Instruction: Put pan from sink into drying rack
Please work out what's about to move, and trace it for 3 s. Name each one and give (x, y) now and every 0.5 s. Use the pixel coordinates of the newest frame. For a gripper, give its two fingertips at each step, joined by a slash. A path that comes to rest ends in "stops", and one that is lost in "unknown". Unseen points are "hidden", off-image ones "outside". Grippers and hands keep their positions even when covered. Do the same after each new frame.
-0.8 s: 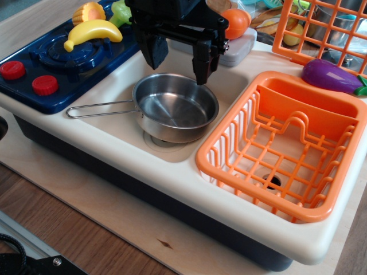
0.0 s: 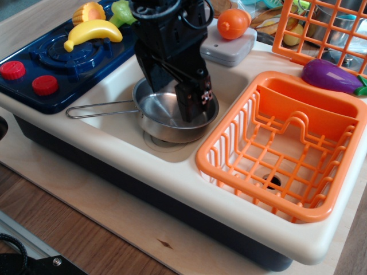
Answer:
small steel pan with wire handle: (172, 108) (172, 108) (168, 108) (166, 107) (198, 111) (230, 114) (261, 118)
black robot gripper: (155, 92)/(188, 121) (159, 111)/(185, 143) (161, 125)/(180, 153) (171, 131)/(181, 148) (213, 131)/(226, 149) (256, 130)/(270, 149) (298, 129)/(314, 149)

